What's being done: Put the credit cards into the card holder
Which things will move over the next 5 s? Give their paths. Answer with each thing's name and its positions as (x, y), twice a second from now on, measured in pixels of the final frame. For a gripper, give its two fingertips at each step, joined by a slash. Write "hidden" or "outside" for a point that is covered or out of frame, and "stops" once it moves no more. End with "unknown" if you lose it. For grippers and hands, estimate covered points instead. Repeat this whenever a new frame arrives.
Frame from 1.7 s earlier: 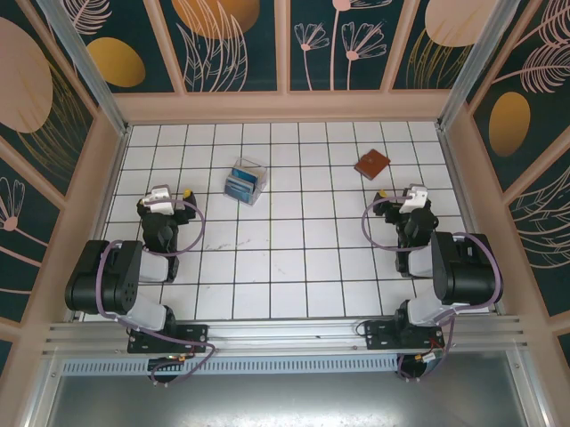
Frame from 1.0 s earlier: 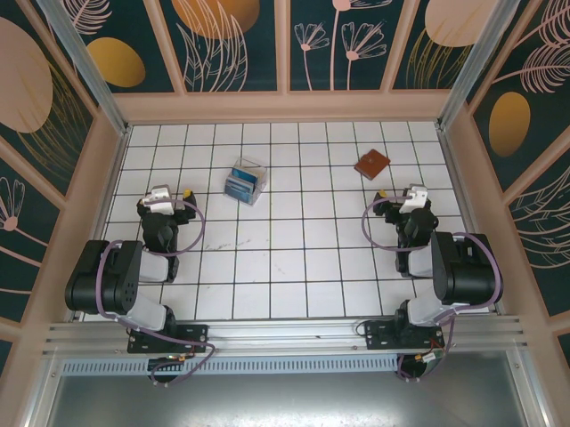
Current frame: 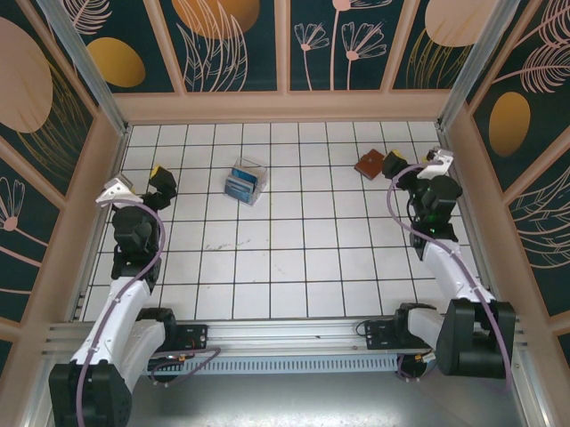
clear plastic box of credit cards: (246, 181) (246, 181) (246, 181) (247, 183) (254, 187) (287, 187) (306, 173) stops
robot's left gripper: (132, 183)/(158, 167) (191, 201)/(211, 186) (196, 208)/(216, 192) (196, 213)/(217, 198) (196, 216)/(216, 201) (201, 215)/(220, 200) (211, 220)/(228, 205) (206, 217)/(224, 202) (206, 219)/(224, 205) (208, 221)/(226, 207) (209, 222)/(227, 209)
robot's right gripper: (394, 151)/(422, 158) (306, 168)/(323, 165) (266, 168)/(275, 165) (260, 169)/(262, 168) (270, 178)/(270, 178) (313, 186)/(314, 186) (325, 168)/(334, 174) (372, 158)/(388, 168) (353, 159)/(372, 163) (358, 168)/(373, 169) (361, 164)/(375, 164)

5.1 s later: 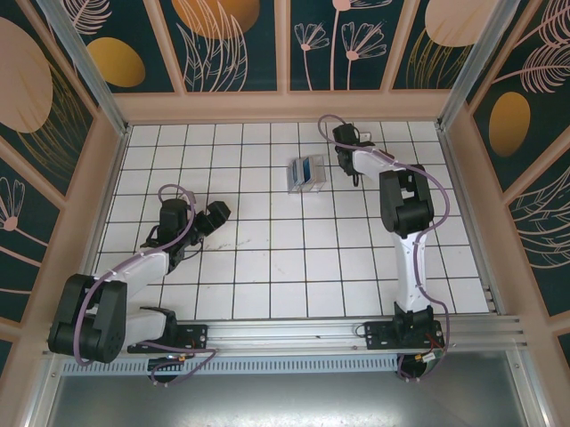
brown leather card holder: (378, 164) (378, 163) (381, 162) (385, 163) hidden hidden (318, 177) (300, 203) (297, 215) (301, 218) (303, 226)
robot's left gripper: (209, 222)/(227, 209) (210, 221)/(227, 208) (215, 221)/(229, 210) (216, 223)/(230, 212) (225, 217)/(239, 208) (252, 206)/(268, 208) (269, 202)/(291, 222) (285, 213)/(298, 229) (297, 216)/(299, 218) (295, 225)/(297, 227) (300, 224)/(302, 225)
robot's right gripper: (360, 165)/(374, 165) (360, 167)/(372, 166) (365, 167)/(371, 166) (370, 166)/(373, 165) (377, 165)/(378, 165) (378, 151)/(379, 151) (328, 172)/(328, 172) (310, 205)/(311, 205) (311, 209)/(311, 210) (326, 197)/(333, 199) (311, 225)/(321, 222)

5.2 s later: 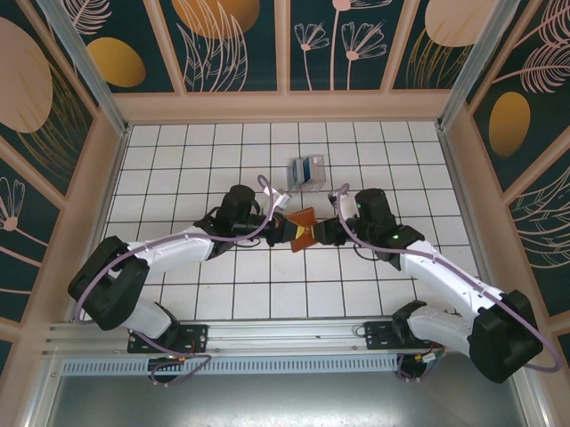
brown leather card holder: (302, 230) (297, 225) (296, 219) (297, 213) (295, 207) (292, 202) (289, 203) (290, 208) (295, 226) (297, 237) (293, 238)
robot's left gripper: (301, 228)/(303, 229) (297, 223)/(298, 225) (287, 214)/(290, 218) (287, 210)/(287, 211) (284, 194)/(285, 194) (282, 199)/(282, 199) (280, 200)/(281, 200) (278, 201)/(279, 201) (284, 221)/(287, 221) (282, 229)/(288, 228) (281, 229)/(286, 227)
robot's right gripper: (312, 228)/(321, 224) (307, 240)/(310, 237) (308, 235)/(308, 235) (306, 231)/(306, 231) (308, 213)/(317, 209) (291, 200)/(302, 197) (292, 203)/(298, 202) (302, 203)/(302, 203) (299, 229)/(299, 229) (292, 226)/(292, 226) (303, 229)/(303, 229)

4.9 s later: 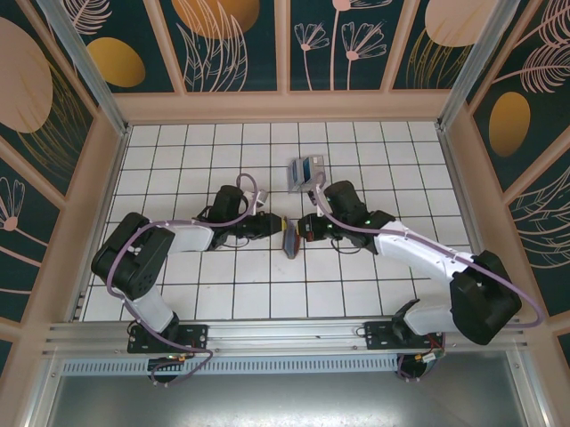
robot's left gripper: (281, 228)/(286, 226) (282, 227)/(287, 225) (281, 224)/(288, 222) (278, 222)/(282, 221) (271, 226)/(278, 224) (280, 231)/(282, 231) (278, 225)/(281, 225) (275, 231)/(280, 229) (271, 232)/(277, 229) (268, 227)/(275, 223) (270, 226)/(276, 223)
robot's right gripper: (298, 228)/(298, 228) (313, 232)/(313, 232) (307, 228)/(307, 228) (302, 227)/(302, 227) (305, 230)/(305, 230) (307, 234)/(307, 234) (311, 238)/(311, 238) (308, 238)/(309, 238) (290, 232)/(298, 232) (280, 237)/(290, 236) (277, 237)/(289, 236)

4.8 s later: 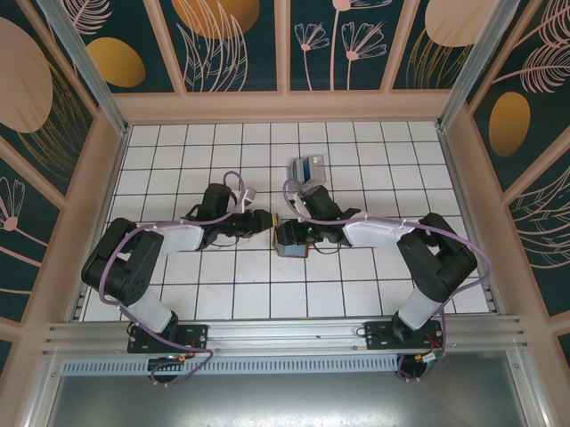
robot's right gripper: (278, 238)/(289, 236) (276, 234)/(287, 234) (276, 234)/(288, 234) (271, 236)/(285, 238) (276, 236)/(288, 238) (284, 235)/(295, 237) (287, 235)/(296, 236) (279, 235)/(284, 235) (281, 238)/(291, 238) (286, 237)/(299, 238) (281, 219)/(297, 219)

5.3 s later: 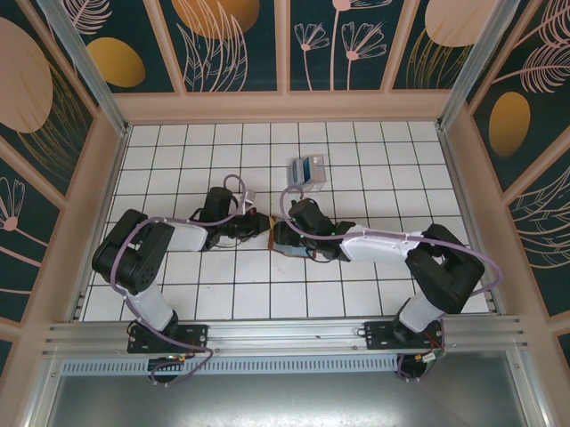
robot's right gripper: (278, 231)/(295, 231) (276, 236)/(293, 238) (281, 238)/(294, 239) (283, 240)/(291, 240) (283, 239)/(290, 240) (280, 242)/(286, 243) stops

